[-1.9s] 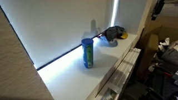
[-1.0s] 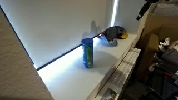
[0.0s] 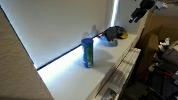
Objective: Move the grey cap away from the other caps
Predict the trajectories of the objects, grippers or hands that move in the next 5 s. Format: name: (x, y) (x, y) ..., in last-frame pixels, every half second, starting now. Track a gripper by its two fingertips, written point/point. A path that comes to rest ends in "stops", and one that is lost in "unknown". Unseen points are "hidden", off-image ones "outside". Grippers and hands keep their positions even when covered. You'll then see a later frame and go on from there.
gripper: (135, 22)/(131, 23) (120, 24)/(113, 21) (118, 28)/(111, 24) (111, 22)/(105, 16) (110, 35)/(104, 31) (111, 37)/(104, 34) (120, 39)/(113, 37) (117, 39)/(110, 37) (96, 35)/(88, 32) (97, 35)/(90, 32) (99, 35)/(92, 32)

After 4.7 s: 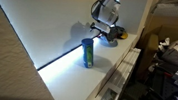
light grey cap: (109, 40) (109, 40) (109, 40) (109, 40) (109, 40) (109, 40) (110, 40) (111, 39) (112, 39) (105, 34) (96, 25)
gripper: (98, 35)/(91, 31) (100, 35)/(93, 32) (108, 26)/(100, 25) (107, 31)/(100, 30) (109, 37)/(101, 36) (110, 39)/(103, 39) (110, 40)/(103, 40) (114, 40)/(108, 39) (112, 39)/(110, 39) (100, 34)/(100, 34) (91, 19)/(90, 18)

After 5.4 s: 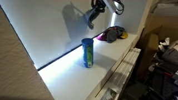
light grey cap: (91, 18) (102, 15) (95, 14) (94, 16) (100, 15) (103, 9) (106, 3) (106, 1) (104, 1) (106, 3) (105, 6)
gripper: (91, 12)/(91, 12) (101, 7)/(101, 6) (94, 7)/(94, 7) (95, 7)/(94, 6) (99, 7)/(99, 3) (100, 6)/(99, 3) outside outside outside outside outside

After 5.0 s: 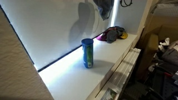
light grey cap: (105, 6) (105, 4) (105, 3) (103, 5) (101, 7) (101, 3) (99, 21) (101, 19) (102, 18) (101, 22) (102, 25)
gripper: outside outside outside outside outside outside (100, 13)/(100, 13) (100, 14)/(100, 12) (101, 9)/(101, 7) (101, 12)/(101, 9) (98, 19)/(98, 13)

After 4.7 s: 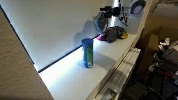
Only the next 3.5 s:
light grey cap: (101, 23) (102, 26) (103, 28) (103, 33) (102, 40) (101, 46) stops
gripper: (100, 15)/(100, 10) (99, 20)/(98, 14) (100, 21)/(99, 14) (104, 19)/(100, 10) (107, 17)/(102, 7) (114, 17)/(110, 6) (115, 20)/(110, 10) unknown

